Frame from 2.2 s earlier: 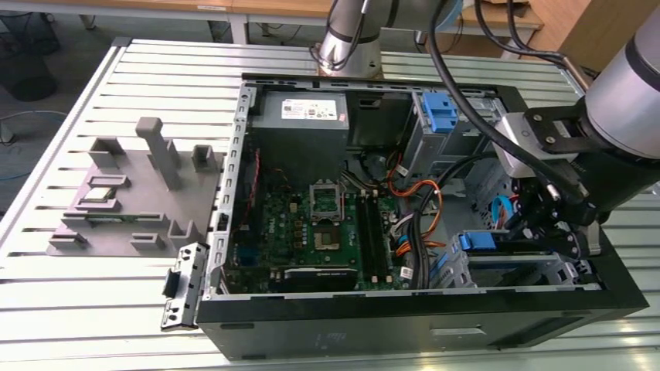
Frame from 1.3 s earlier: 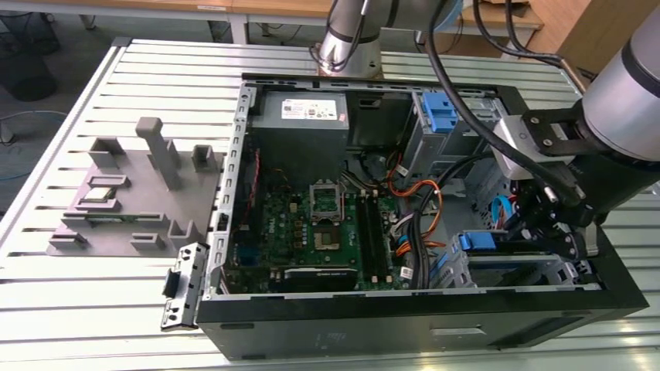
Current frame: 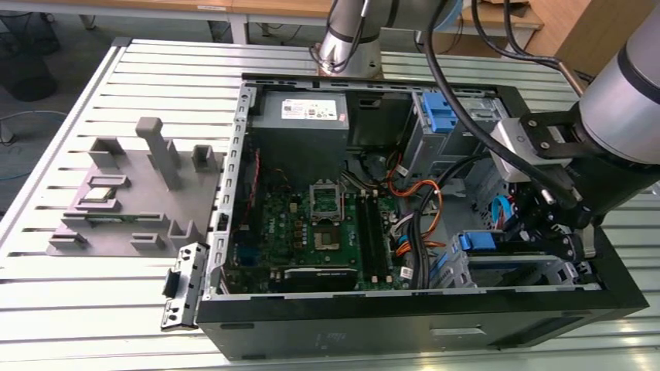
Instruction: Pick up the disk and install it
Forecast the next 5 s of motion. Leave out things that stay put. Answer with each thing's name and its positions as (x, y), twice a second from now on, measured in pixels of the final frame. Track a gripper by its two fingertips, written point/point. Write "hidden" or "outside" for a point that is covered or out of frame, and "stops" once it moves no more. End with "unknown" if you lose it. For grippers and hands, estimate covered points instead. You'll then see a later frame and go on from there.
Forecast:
gripper: (514, 232)/(517, 237) (514, 232)/(516, 237) (513, 229)/(518, 240) (516, 226)/(521, 237) (521, 220)/(526, 231) (522, 220)/(527, 231) (515, 220)/(520, 231) (511, 220)/(515, 231) (516, 220)/(521, 231) (530, 220)/(535, 231) (535, 219)/(540, 231)

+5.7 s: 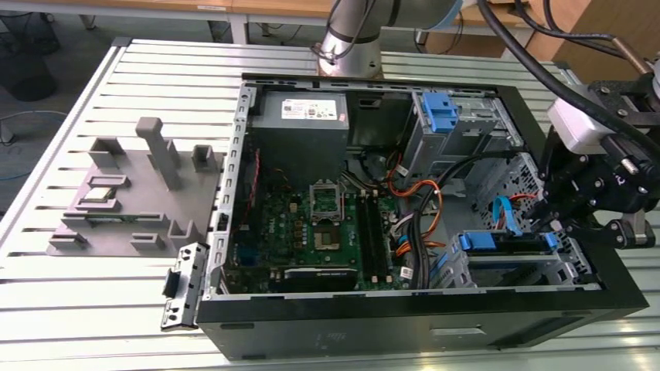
gripper: (538, 217)/(543, 228) (538, 216)/(544, 228) (539, 215)/(545, 227) (539, 215)/(545, 226) (537, 211)/(543, 222) (535, 206)/(540, 217) (535, 206)/(540, 217) (535, 205)/(540, 216) (536, 203)/(541, 214) stops

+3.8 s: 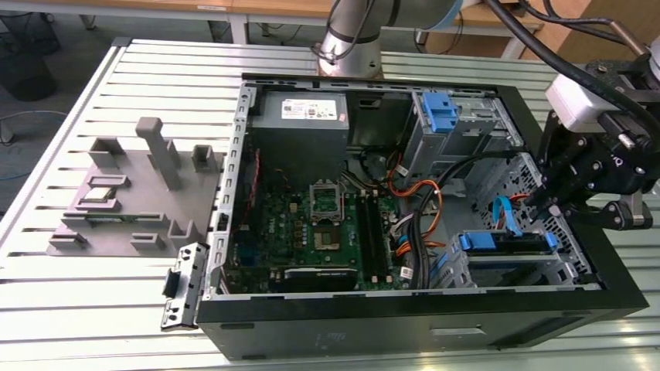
gripper: (536, 203)/(541, 215) (536, 203)/(541, 214) (537, 203)/(542, 214) (543, 203)/(548, 214) (546, 203)/(551, 214) (546, 203)/(551, 214) (548, 203)/(554, 214) (553, 203)/(559, 214) (556, 203)/(562, 214) (554, 199)/(559, 210) (551, 194)/(556, 205)

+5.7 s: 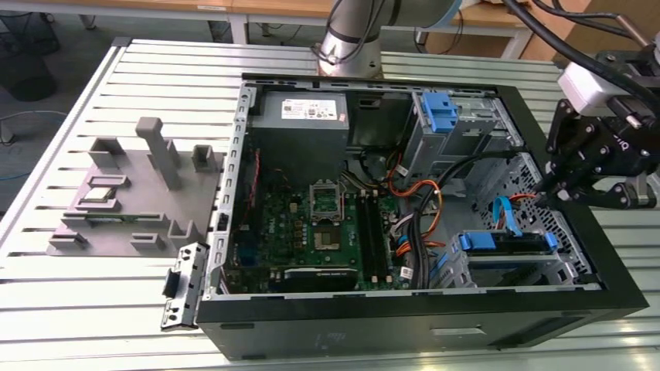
gripper: (546, 190)/(551, 200) (543, 189)/(548, 199) (542, 191)/(546, 201) (541, 194)/(546, 204) (541, 195)/(546, 205) (541, 195)/(546, 205) (542, 198)/(544, 202) (542, 198)/(544, 202) (539, 198)/(541, 203) (534, 200)/(536, 205) (534, 205)/(536, 210)

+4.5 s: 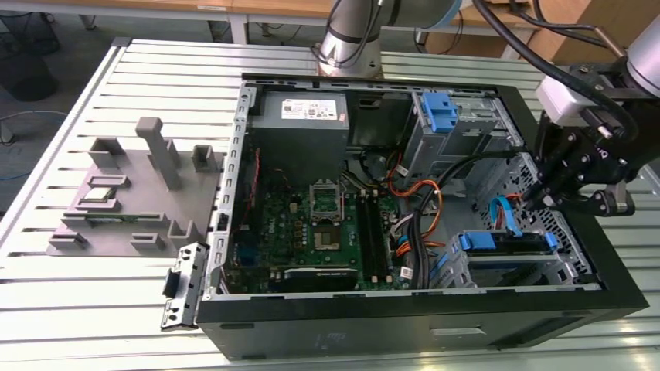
multicolored SATA power cable: (514, 203) (514, 206) (515, 209) (516, 211) (517, 213) stops
gripper: (534, 200)/(536, 205) (534, 205)/(536, 210) (536, 212)/(539, 217) (538, 218)/(540, 223) (539, 221)/(541, 226) (540, 225)/(542, 230) stops

